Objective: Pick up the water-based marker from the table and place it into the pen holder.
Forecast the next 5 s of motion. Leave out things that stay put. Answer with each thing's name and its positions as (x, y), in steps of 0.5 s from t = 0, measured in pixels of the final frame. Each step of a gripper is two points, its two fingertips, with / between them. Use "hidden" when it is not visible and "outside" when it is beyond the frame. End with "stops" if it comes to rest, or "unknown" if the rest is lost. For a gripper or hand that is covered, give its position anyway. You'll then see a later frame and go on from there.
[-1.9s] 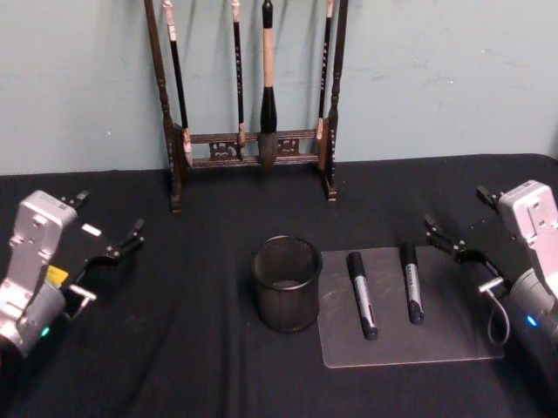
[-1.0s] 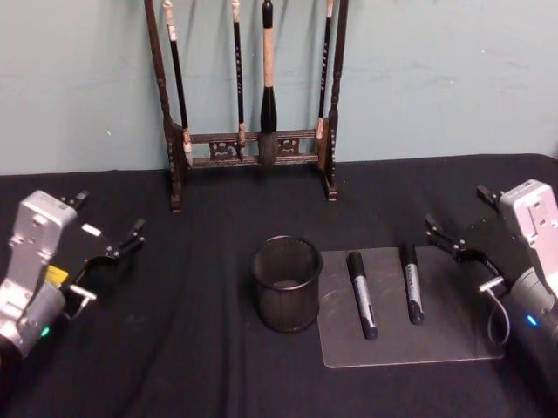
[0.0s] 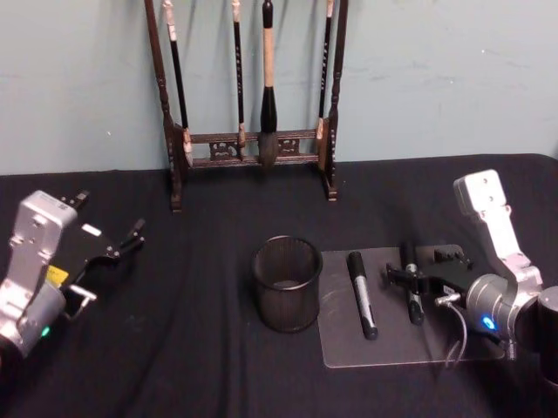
black marker with grey label: (412, 284) (412, 284) (412, 284) (412, 284) (410, 246) (407, 209) (389, 178) (305, 174) (280, 191) (271, 214) (270, 237)
robot's right gripper: (393, 271)/(439, 257) (388, 275)/(434, 258) (387, 280)/(433, 263) (388, 280)/(432, 263) (406, 273)/(416, 269) (407, 258)/(417, 255) (382, 158)/(392, 153) (287, 165)/(296, 158) (264, 195)/(273, 188) (259, 214)/(268, 208) (259, 222)/(268, 216)

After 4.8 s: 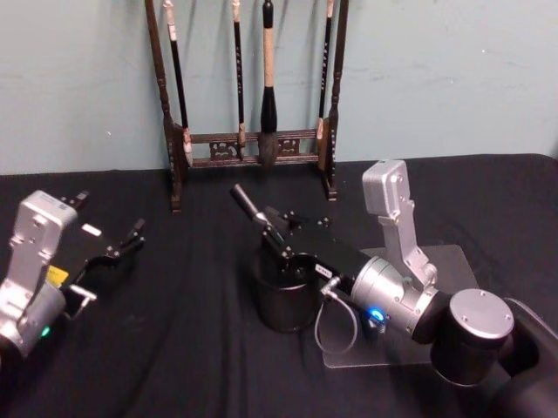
black marker with grey label: (266, 227) (276, 251) (283, 269) (280, 271) stops
robot's right gripper: (259, 221)/(268, 215) (259, 222)/(268, 216) (250, 226)/(274, 209) (242, 233)/(282, 204) (249, 219)/(290, 192) (308, 184)/(351, 159) (361, 211)/(407, 190) (363, 257)/(407, 235) (348, 279)/(389, 254) (340, 287)/(379, 261) (340, 294)/(380, 268)

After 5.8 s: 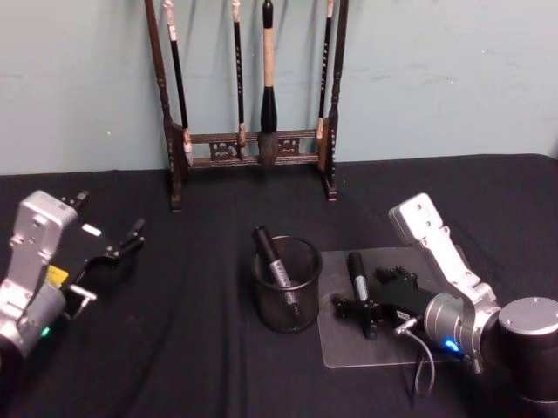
black marker with grey label: (363, 295) (363, 295) (362, 293) (352, 247) (342, 202) (332, 157) (279, 180) (270, 205) (271, 211) (271, 217) (285, 268)
robot's right gripper: (341, 300)/(381, 274) (343, 297)/(378, 275) (355, 290)/(367, 282) (357, 273)/(366, 268) (360, 194)/(369, 190) (327, 153)/(336, 148) (274, 175)/(283, 171) (265, 200)/(273, 195) (266, 211)/(274, 207) (265, 212)/(275, 207) (253, 217)/(284, 200)

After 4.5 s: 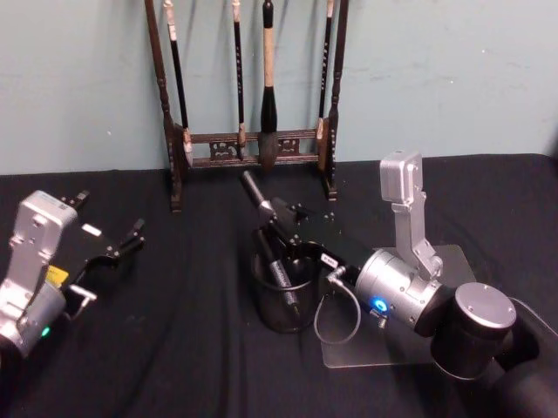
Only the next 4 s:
black marker with grey label: (271, 217) (285, 268) stops
robot's right gripper: (265, 212)/(275, 207) (253, 217)/(284, 200) (250, 220)/(289, 197) (285, 181)/(326, 161) (351, 175)/(396, 159) (368, 214)/(413, 198) (366, 244)/(409, 228) stops

